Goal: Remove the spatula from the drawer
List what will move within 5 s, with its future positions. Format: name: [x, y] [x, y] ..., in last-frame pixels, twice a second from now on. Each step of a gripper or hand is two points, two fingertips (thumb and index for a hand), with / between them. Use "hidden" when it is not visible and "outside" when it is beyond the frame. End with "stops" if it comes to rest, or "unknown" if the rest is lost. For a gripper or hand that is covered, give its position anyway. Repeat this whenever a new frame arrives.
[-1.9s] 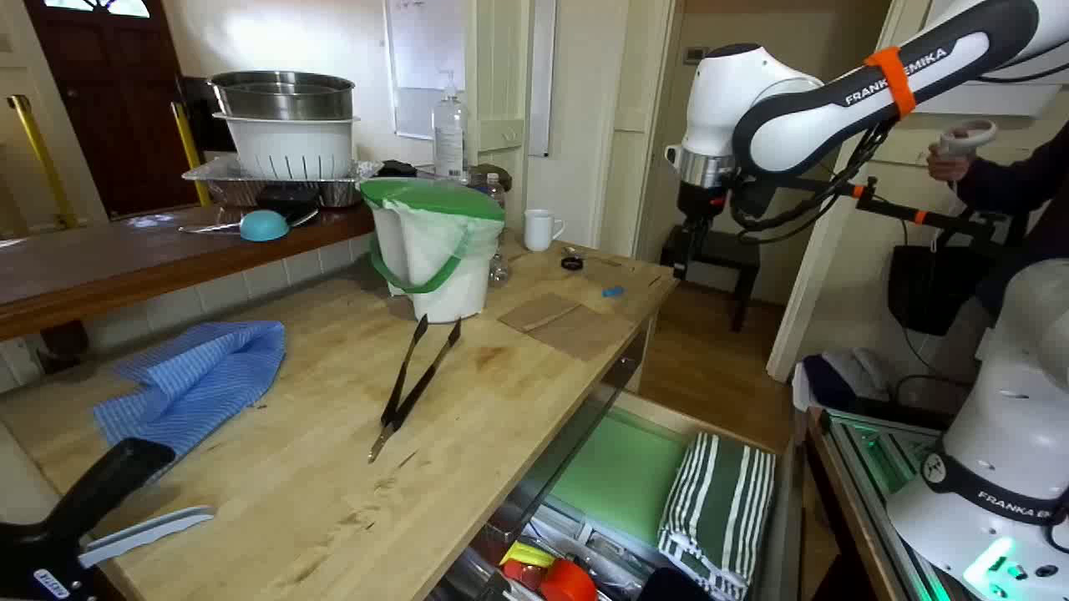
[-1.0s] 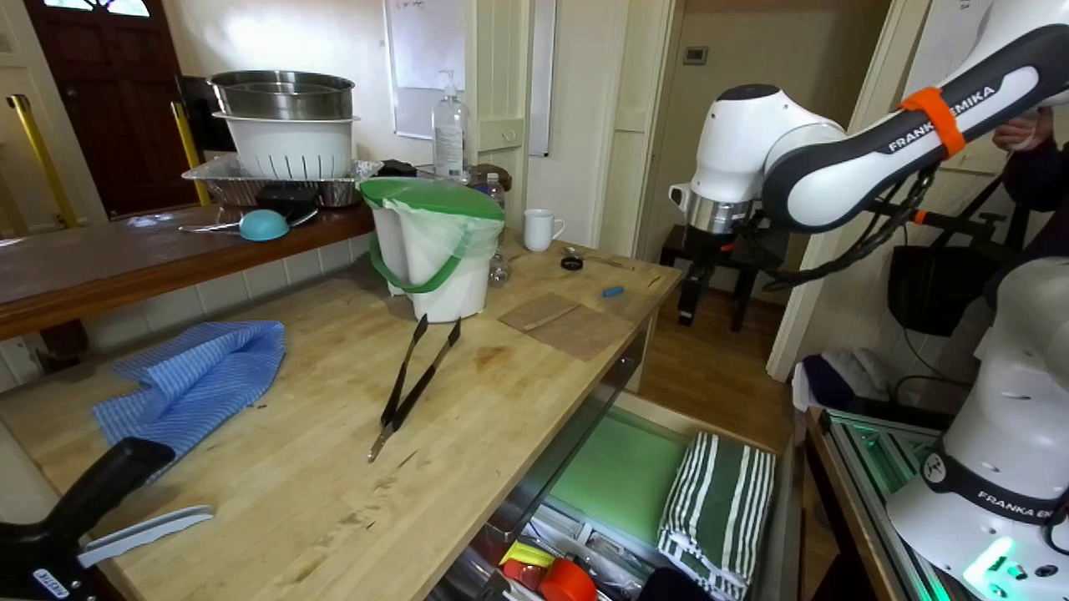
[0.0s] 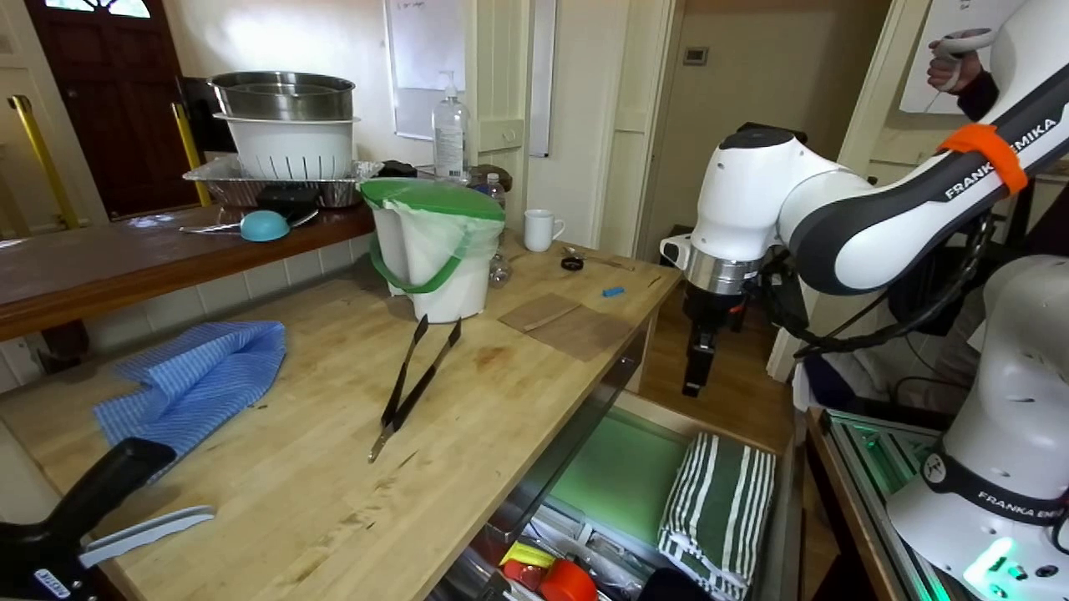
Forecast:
operator's hand: [937, 48]/[930, 68] outside [1036, 154]/[1022, 172] [1001, 146]/[987, 165] [1003, 171]/[989, 191] [1024, 200]/[1009, 222] outside outside outside outside outside
gripper: [694, 355]/[689, 392] [676, 371]/[678, 413] [659, 453]/[671, 504] [682, 512]/[700, 571] [662, 518]/[667, 577] [629, 542]/outside [631, 576]/outside [607, 599]/outside outside outside outside

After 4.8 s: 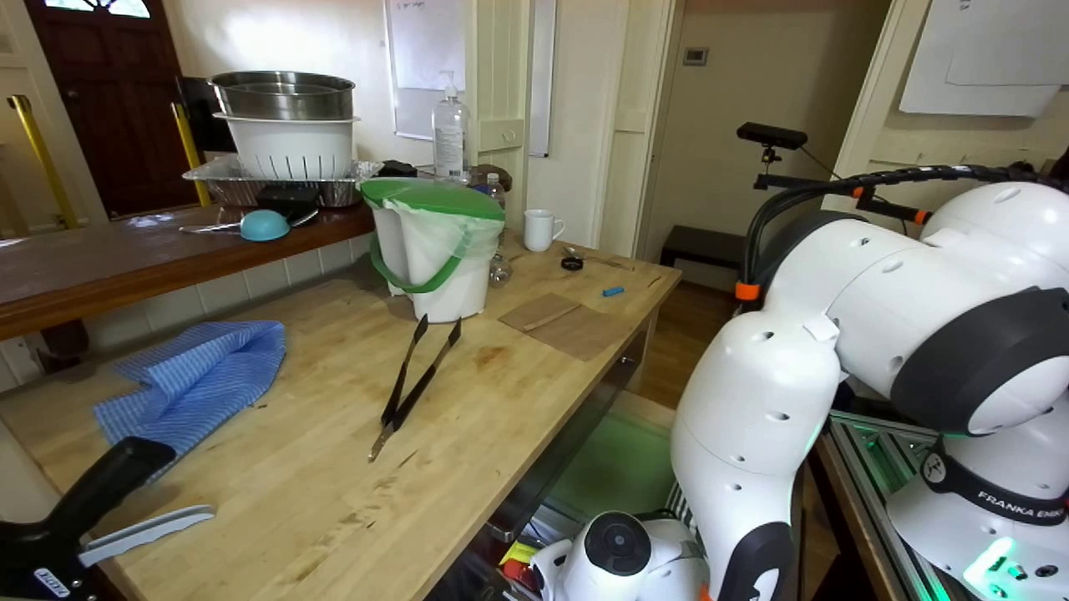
black spatula with steel handle: hidden hidden hidden hidden hidden hidden hidden [454, 524] [459, 485] [468, 413] [477, 340]
gripper: outside outside outside outside outside outside outside outside [484, 455]/[483, 461] [478, 328]/[471, 324] [481, 320]/[471, 318]

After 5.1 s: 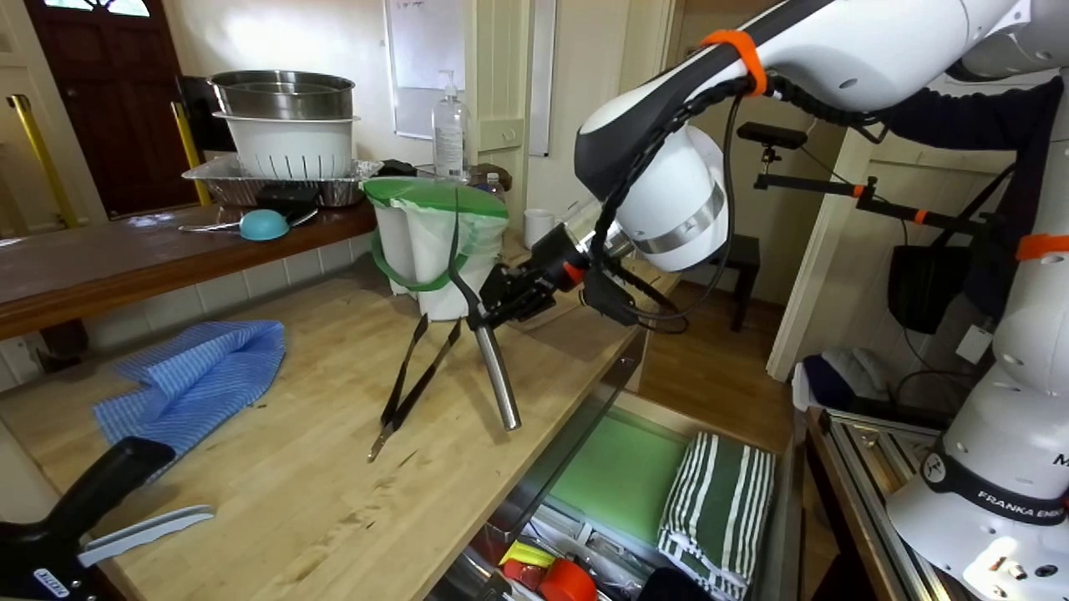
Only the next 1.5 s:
black spatula with steel handle: [479, 321] [448, 371] [396, 417] [388, 436]
gripper: [483, 331]/[472, 329] [468, 389]/[457, 390] [443, 375]/[411, 372] [543, 398]/[506, 412]

